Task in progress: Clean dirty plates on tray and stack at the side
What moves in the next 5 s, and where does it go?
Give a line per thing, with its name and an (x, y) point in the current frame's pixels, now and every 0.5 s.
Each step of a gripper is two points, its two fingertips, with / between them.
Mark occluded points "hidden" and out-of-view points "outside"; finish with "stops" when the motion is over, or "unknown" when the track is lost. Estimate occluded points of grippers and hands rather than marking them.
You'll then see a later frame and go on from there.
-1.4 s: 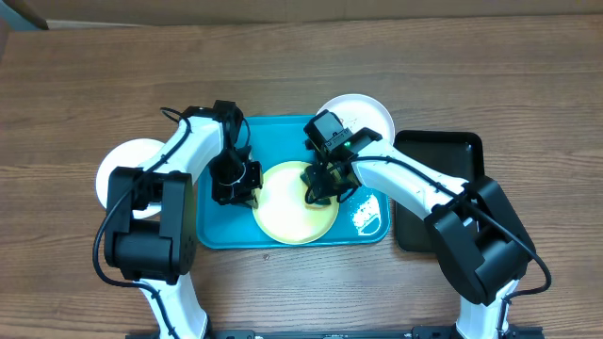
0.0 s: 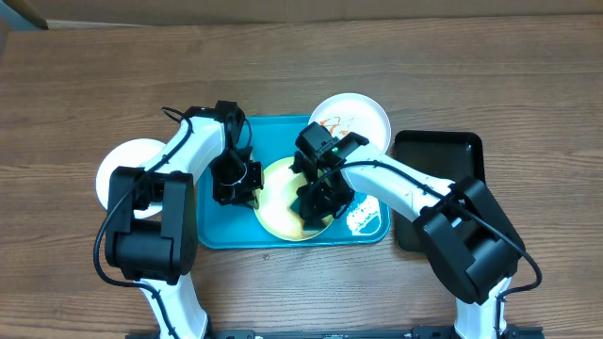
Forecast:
white plate with sauce marks: (350, 133) (347, 131) (344, 130) (342, 129) (341, 130) (341, 129) (342, 127) (343, 125) (343, 122) (345, 126) (345, 130)
green and yellow sponge: (311, 213) (316, 200) (321, 187) (320, 181) (309, 184) (317, 192) (323, 188) (319, 175) (315, 162) (326, 180) (330, 181)
robot's right gripper: (317, 216)/(317, 216) (332, 169)/(334, 168) (322, 164)/(325, 163) (335, 185)/(335, 185) (316, 180)/(318, 179) (322, 210)/(322, 210) (332, 171)/(333, 171) (314, 159)/(317, 158) (318, 157)/(319, 157) (335, 176)/(336, 175) (344, 183)/(344, 183)

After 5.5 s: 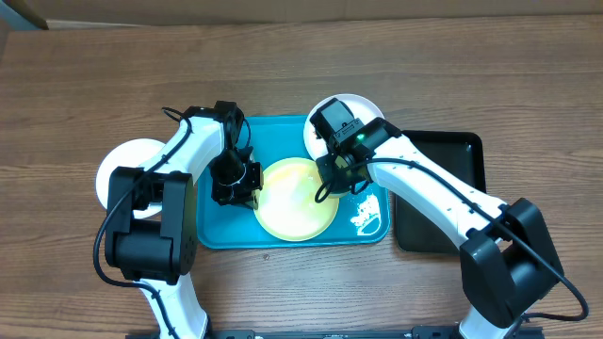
yellow plate: (296, 200) (296, 200) (296, 200) (296, 202) (294, 201) (281, 203) (271, 198) (275, 201) (278, 201) (279, 201) (281, 196)
green and yellow sponge: (334, 182) (314, 182) (319, 176) (318, 179) (329, 167) (354, 185) (354, 189) (348, 190) (317, 193) (303, 194) (308, 186)
robot's left gripper: (255, 208)/(255, 208) (255, 208)/(255, 208) (255, 208)/(255, 208) (254, 210)/(254, 209) (253, 209)/(253, 209) (235, 231)/(235, 231) (226, 200)/(226, 200) (232, 202)/(232, 202) (237, 201)/(237, 201) stops
robot's right gripper: (339, 178)/(339, 178) (319, 181)/(319, 181) (323, 168)/(324, 168) (323, 177)/(323, 177) (334, 163)/(334, 163) (359, 184)/(359, 184) (359, 187)/(359, 187) (359, 187)/(359, 187) (325, 192)/(325, 192) (309, 194)/(309, 194) (317, 183)/(317, 183)

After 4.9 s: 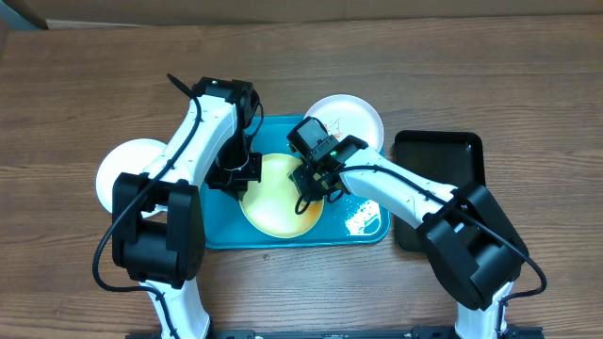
yellow plate: (281, 196) (283, 198) (283, 201) (282, 200) (281, 200) (278, 199) (275, 197) (256, 174) (241, 148) (246, 132) (254, 119)
green and yellow sponge: (307, 186) (311, 189) (328, 177) (321, 185) (313, 193) (330, 189) (353, 181) (387, 172) (420, 170) (433, 180) (432, 184)
robot's left gripper: (240, 200)/(240, 200) (241, 200)/(242, 200) (241, 201)/(241, 201) (239, 200)/(239, 200) (239, 200)/(239, 200) (240, 199)/(240, 199) (238, 199)/(238, 199) (214, 170)/(215, 170) (195, 151)/(195, 151) (221, 132)/(222, 132) (227, 119)/(227, 119)
robot's right gripper: (316, 185)/(316, 185) (319, 189)/(319, 189) (339, 171)/(339, 171) (323, 183)/(323, 183) (317, 192)/(317, 192) (323, 194)/(323, 194) (358, 178)/(358, 178) (398, 168)/(398, 168) (432, 167)/(432, 167) (437, 184)/(437, 184) (437, 183)/(437, 183)

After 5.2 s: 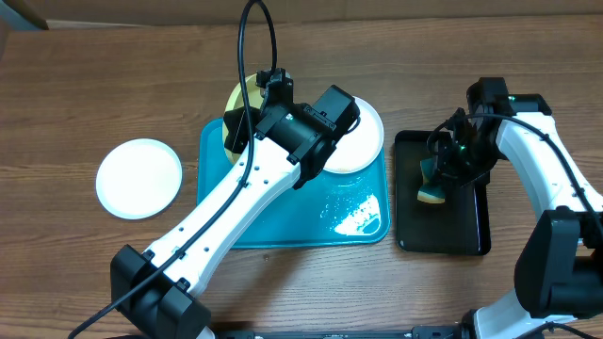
yellow plate: (255, 118) (255, 118) (254, 116) (248, 119) (215, 140) (177, 153) (160, 149) (147, 159) (140, 173) stops
green and yellow sponge: (432, 184) (432, 184) (432, 184) (432, 182) (426, 185) (422, 193) (422, 194) (422, 194) (420, 196) stops
robot's left gripper: (226, 118)/(226, 118) (226, 118)/(226, 118) (226, 116)/(226, 116) (222, 112)/(222, 112) (177, 140)/(178, 140) (128, 164)/(128, 164) (109, 168)/(109, 168) (107, 174)/(107, 174) (94, 200)/(95, 199) (102, 200)/(116, 185) (211, 131)/(238, 125)
robot's right gripper: (437, 183)/(437, 183) (437, 183)/(437, 183) (437, 183)/(437, 183) (437, 183)/(437, 183) (433, 175)/(433, 175) (426, 191)/(426, 191) (430, 180)/(430, 180) (426, 198)/(427, 198) stops

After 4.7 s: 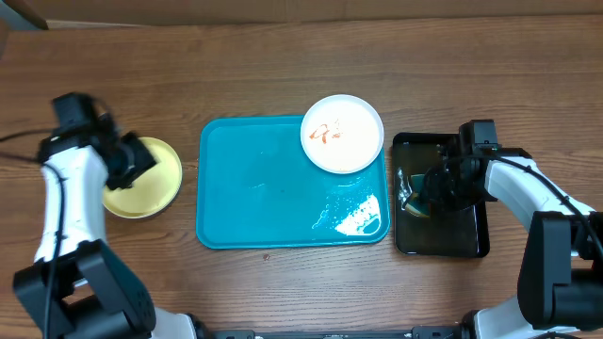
white plate with sauce marks: (342, 134) (342, 134) (342, 134) (342, 134) (342, 134) (342, 134) (330, 139) (308, 148) (286, 157) stops
robot's left gripper: (144, 169)/(160, 156) (258, 126)/(287, 128) (312, 166)/(337, 165) (308, 171)/(331, 163) (311, 168)/(329, 163) (312, 165)/(325, 161) (311, 170)/(312, 170) (260, 172)/(260, 172) (249, 174)/(269, 170) (287, 194)/(311, 179) (291, 201)/(312, 183)

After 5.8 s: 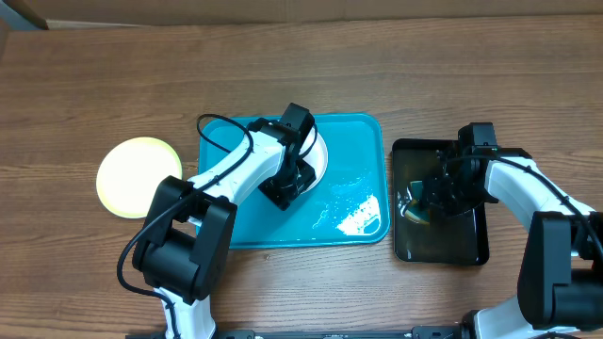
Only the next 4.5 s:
white plate with sauce marks: (286, 157) (311, 173) (301, 177) (297, 187) (295, 188) (297, 188) (305, 191) (314, 195) (320, 199) (320, 199)
green and yellow sponge: (418, 203) (418, 203) (421, 196) (422, 189) (417, 199) (407, 192) (367, 184) (320, 188) (334, 191) (346, 196)
robot's left gripper: (287, 205)/(301, 190) (284, 203)/(284, 203) (260, 194)/(260, 194) (254, 191)/(256, 191) (252, 191)/(255, 191) (254, 191)/(254, 191) (266, 192)/(267, 192) (274, 196)/(274, 196) (280, 198)/(280, 198) (280, 198)/(280, 198)
robot's right gripper: (425, 208)/(425, 208) (425, 208)/(425, 208) (426, 207)/(426, 207) (428, 193)/(428, 193) (417, 201)/(418, 201) (422, 186)/(422, 187) (352, 178)/(352, 178) (326, 190)/(326, 190) (342, 191)/(342, 191) (354, 197)/(354, 197)

